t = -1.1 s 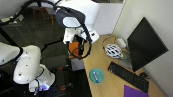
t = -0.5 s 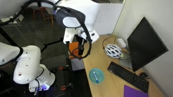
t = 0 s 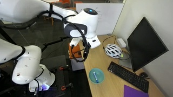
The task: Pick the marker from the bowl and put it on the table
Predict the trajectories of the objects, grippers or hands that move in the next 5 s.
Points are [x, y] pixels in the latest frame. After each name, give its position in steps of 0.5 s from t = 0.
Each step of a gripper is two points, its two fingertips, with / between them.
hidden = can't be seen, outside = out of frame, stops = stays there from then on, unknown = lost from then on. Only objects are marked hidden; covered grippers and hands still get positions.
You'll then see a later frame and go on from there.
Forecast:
blue and white marker: [96, 77] [96, 77] [96, 77] [96, 77] [96, 77] [96, 77] [96, 77] [96, 76] [97, 67] [94, 56] [92, 56]
black two-finger gripper: [85, 59]/[86, 53] [90, 71]/[93, 65] [90, 76]/[98, 73] [89, 76]/[100, 75] [90, 77]/[100, 75] [90, 77]/[100, 75] [91, 77]/[99, 75] [95, 74]/[97, 74] [95, 65]/[97, 65] [91, 55]/[93, 54] [89, 56]/[91, 55]

